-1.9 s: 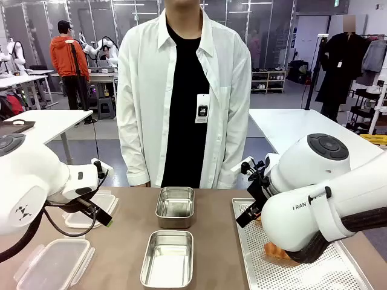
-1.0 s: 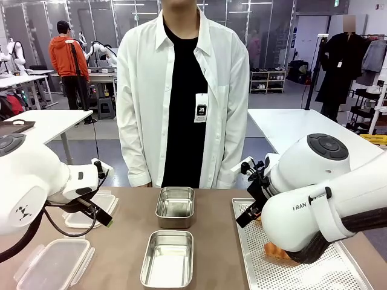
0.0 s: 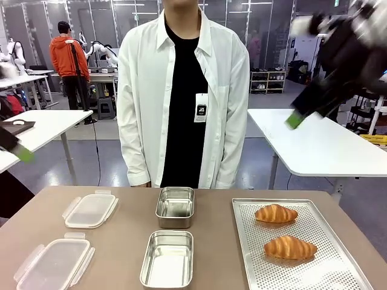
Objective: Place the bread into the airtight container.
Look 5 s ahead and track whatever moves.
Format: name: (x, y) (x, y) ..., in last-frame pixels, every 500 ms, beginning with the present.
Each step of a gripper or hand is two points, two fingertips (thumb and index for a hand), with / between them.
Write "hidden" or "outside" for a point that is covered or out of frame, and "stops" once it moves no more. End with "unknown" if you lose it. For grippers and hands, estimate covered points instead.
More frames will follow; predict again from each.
robot's left gripper: (32, 161)/(13, 151) outside outside outside stops
robot's right gripper: (321, 114)/(293, 123) outside outside outside outside outside (361, 144)/(386, 167) (343, 197)/(365, 226) (338, 199)/(355, 230) (334, 203)/(352, 234) (313, 209)/(325, 236)

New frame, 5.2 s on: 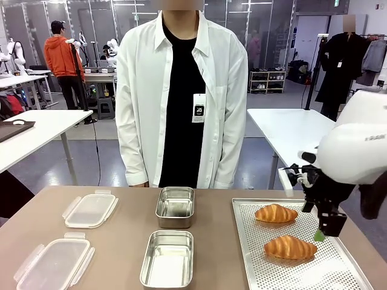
large croissant: (290, 248) (290, 248) (290, 248) (290, 248) (292, 247) (290, 238) (263, 240) (237, 248) (231, 248) (213, 252) (187, 259)
robot's right gripper: (305, 214)/(316, 240) (292, 227)/(301, 252) (289, 236)/(297, 260) (286, 242)/(293, 263) (288, 246)/(291, 256) (291, 235)/(292, 244) (257, 237)/(253, 247) (236, 246)/(231, 257) (237, 245)/(232, 256) (211, 253)/(204, 265) (192, 261)/(180, 269)

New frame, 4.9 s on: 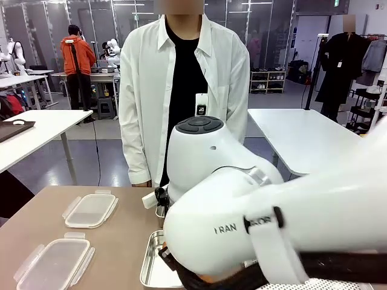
large croissant: (189, 260) (181, 258) (176, 260) (171, 262) (168, 265) stops
hand on the left: (150, 190)/(145, 198) (151, 190)/(146, 199) (152, 191)/(147, 199) (152, 191)/(147, 199) (153, 191)/(148, 199) (155, 189)/(150, 197) (160, 187)/(155, 195) outside outside (168, 185)/(164, 193) (160, 187)/(155, 196)
robot's right gripper: (193, 263)/(182, 271) (189, 255)/(177, 259) (183, 254)/(171, 257) (182, 255)/(160, 259) (182, 252)/(153, 257) (184, 251)/(151, 256) (184, 251)/(151, 256) (184, 251)/(151, 256) (183, 241)/(150, 246) (218, 179)/(187, 182) (279, 159)/(253, 162)

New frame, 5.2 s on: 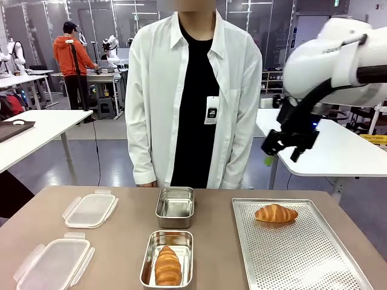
large clear plastic lid: (54, 265) (54, 265) (58, 266) (85, 254) (134, 220) (165, 244) (167, 256) stops
hand on the left: (155, 188)/(151, 197) (141, 178)/(138, 184) (44, 248)/(29, 255) (64, 235)/(54, 245) (111, 199)/(112, 215) (145, 240)/(138, 251) (153, 246)/(134, 271) (155, 251)/(137, 275) (162, 268)/(152, 285) (160, 259)/(154, 269) (148, 226)/(143, 235)
hand on the right: outside outside (212, 188)/(215, 194) (209, 198)/(206, 210) (204, 218)/(197, 230) (192, 243)/(201, 257) (191, 255)/(202, 271) (189, 257)/(200, 281) (187, 257)/(198, 284) (199, 237)/(209, 259) (220, 206)/(227, 221)
robot's right gripper: (297, 162)/(272, 165) (306, 165)/(282, 168) (303, 160)/(283, 167) (285, 163)/(288, 175) (350, 135)/(356, 148) outside stops

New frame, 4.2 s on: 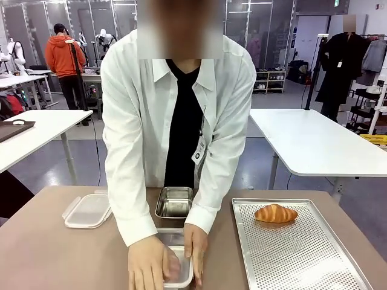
hand on the left: (167, 279)/(160, 289) (155, 246)/(149, 255) (143, 213)/(138, 221) (135, 186)/(131, 193) (145, 184)/(142, 189) (156, 182)/(152, 186) (160, 182)/(155, 185) (153, 185)/(149, 190) (147, 188)/(142, 195) (143, 189)/(138, 196) (144, 188)/(138, 195)
hand on the right: (187, 256)/(198, 283) (208, 225)/(216, 244) (228, 193)/(234, 205) (245, 168)/(249, 174) outside outside outside outside outside outside outside
robot's right gripper: outside outside outside outside outside outside (313, 166)/(320, 191) (305, 185)/(313, 210) (305, 180)/(312, 205) (281, 184)/(289, 206) (278, 193)/(285, 213)

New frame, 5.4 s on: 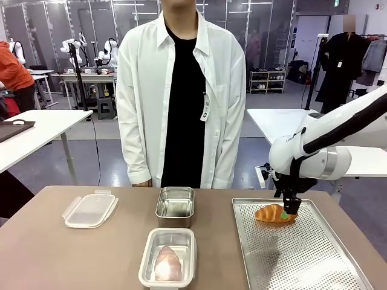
small croissant: (276, 214) (276, 214) (276, 214) (258, 206) (241, 199) (217, 195) (194, 196) (190, 196) (189, 195) (187, 193) (181, 196)
robot's right gripper: (277, 199)/(283, 217) (275, 203)/(279, 221) (274, 210)/(276, 220) (273, 206)/(275, 214) (251, 188)/(251, 196) (213, 192)/(211, 201) (191, 193)/(188, 202) (191, 193)/(187, 202) (191, 194)/(187, 202) (191, 189)/(183, 195) (186, 192)/(174, 194)

